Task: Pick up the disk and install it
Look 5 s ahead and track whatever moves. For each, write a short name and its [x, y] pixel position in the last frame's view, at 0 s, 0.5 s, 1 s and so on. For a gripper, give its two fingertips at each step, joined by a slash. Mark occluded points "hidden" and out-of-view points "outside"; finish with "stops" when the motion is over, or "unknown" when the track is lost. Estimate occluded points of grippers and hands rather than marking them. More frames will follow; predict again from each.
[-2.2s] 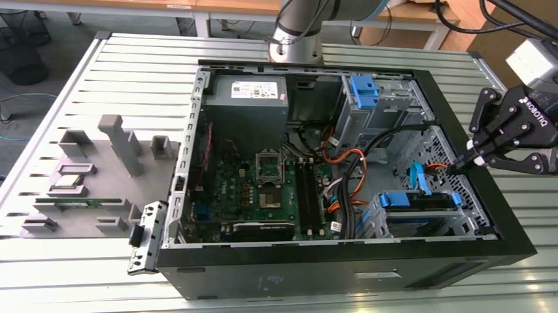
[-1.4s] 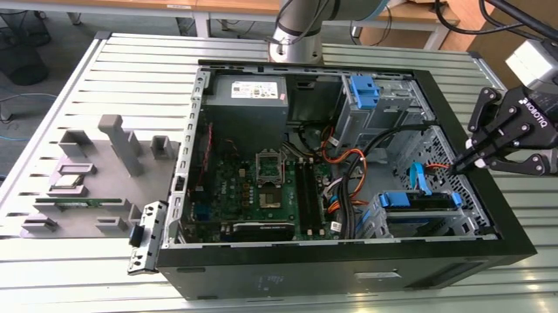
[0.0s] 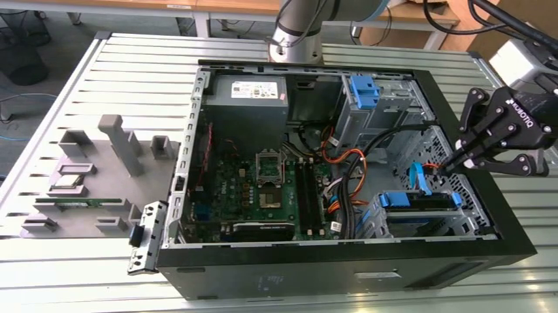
gripper: [453, 164]/[456, 169] [452, 164]/[455, 169] [452, 165]/[455, 170] [454, 169]/[457, 174] [455, 172]/[458, 177] [454, 176]/[457, 181] [454, 177]/[457, 182] [454, 177]/[457, 182] [453, 175]/[459, 185] stops

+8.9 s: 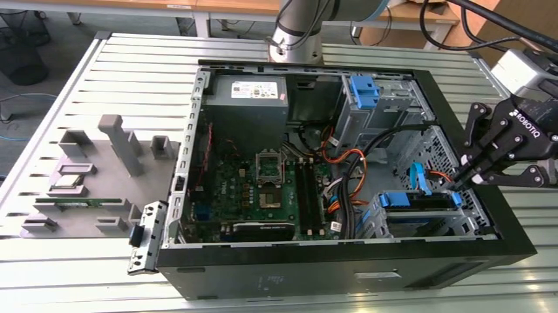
gripper: [462, 181]/[465, 185] [462, 181]/[464, 185] [462, 179]/[465, 183] [462, 178]/[465, 181] [460, 178]/[462, 182] [453, 179]/[455, 183] [454, 180]/[456, 183] stops

